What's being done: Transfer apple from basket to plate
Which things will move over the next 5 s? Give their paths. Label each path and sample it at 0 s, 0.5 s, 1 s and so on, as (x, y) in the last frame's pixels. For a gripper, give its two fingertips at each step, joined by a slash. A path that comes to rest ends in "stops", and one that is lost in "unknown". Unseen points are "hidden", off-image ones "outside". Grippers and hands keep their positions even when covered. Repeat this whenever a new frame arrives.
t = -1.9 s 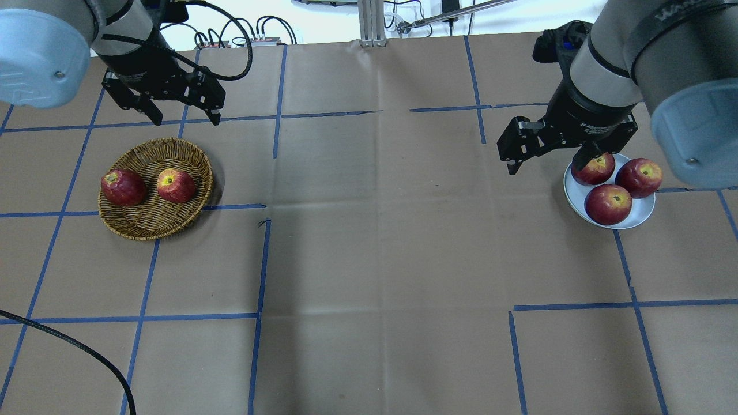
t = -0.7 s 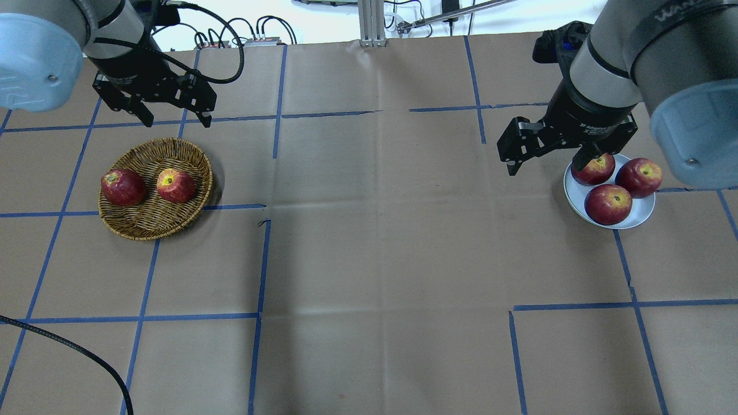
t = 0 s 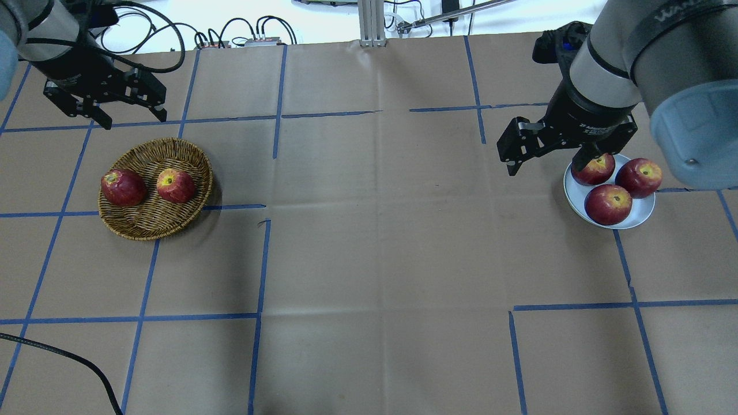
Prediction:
red-yellow apple: (175, 184) (175, 184) (175, 184) (175, 184) (173, 182) (167, 158) (264, 170) (330, 181) (376, 188) stops
robot's left gripper: (113, 124)/(164, 117) (105, 136)/(148, 133) (138, 167)/(176, 165) (156, 187)/(190, 186) (163, 187)/(187, 186) (162, 156)/(184, 157) (255, 164)/(278, 167) (347, 195)/(369, 201) (367, 188)/(388, 194) (367, 192)/(388, 198) (349, 174)/(387, 184)

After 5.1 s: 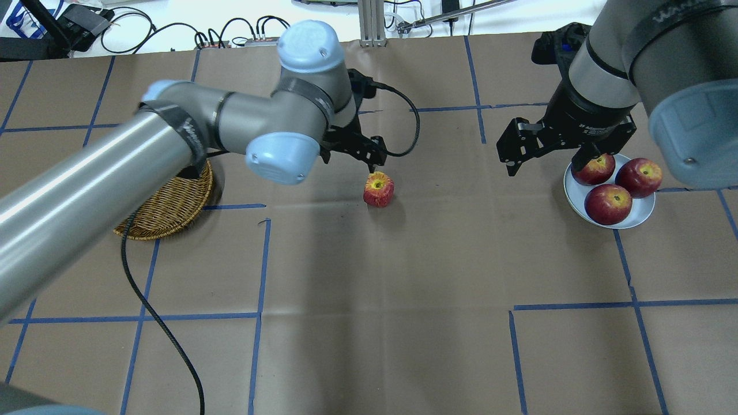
red-yellow apple: (378, 189) (378, 189) (378, 189) (378, 189) (378, 189) (378, 189) (378, 189) (378, 189) (376, 189) (384, 176) (433, 161)
robot's left gripper: (330, 161)/(372, 169) (224, 133)/(273, 140) (179, 145)/(232, 151) (158, 150)/(216, 157) (146, 151)/(206, 158) (138, 151)/(199, 159) (138, 150)/(199, 157) (131, 147)/(194, 155) stops
robot's right gripper: (512, 170)/(572, 167) (511, 167)/(571, 164) (462, 140)/(520, 139) (380, 140)/(430, 139) (355, 160)/(399, 158) (362, 179)/(403, 176) (363, 191)/(402, 187) (361, 194)/(397, 190) (367, 192)/(390, 189) (375, 170)/(399, 169) (468, 142)/(495, 140)

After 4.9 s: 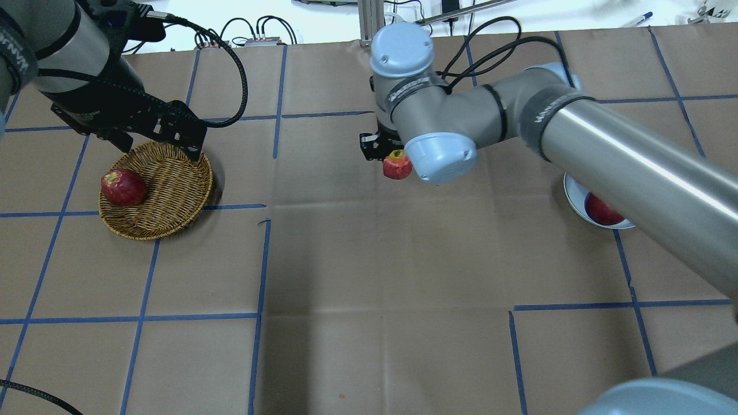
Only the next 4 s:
red-yellow apple: (398, 163) (521, 156) (645, 150) (637, 164) (632, 171) stops
robot's right gripper: (432, 147)/(459, 145) (559, 144)/(587, 141) (627, 153)/(653, 148) (620, 168)/(645, 163) (615, 172)/(642, 167) (619, 160)/(663, 150) (614, 127)/(665, 115) (550, 132)/(609, 123) (517, 144)/(576, 135)

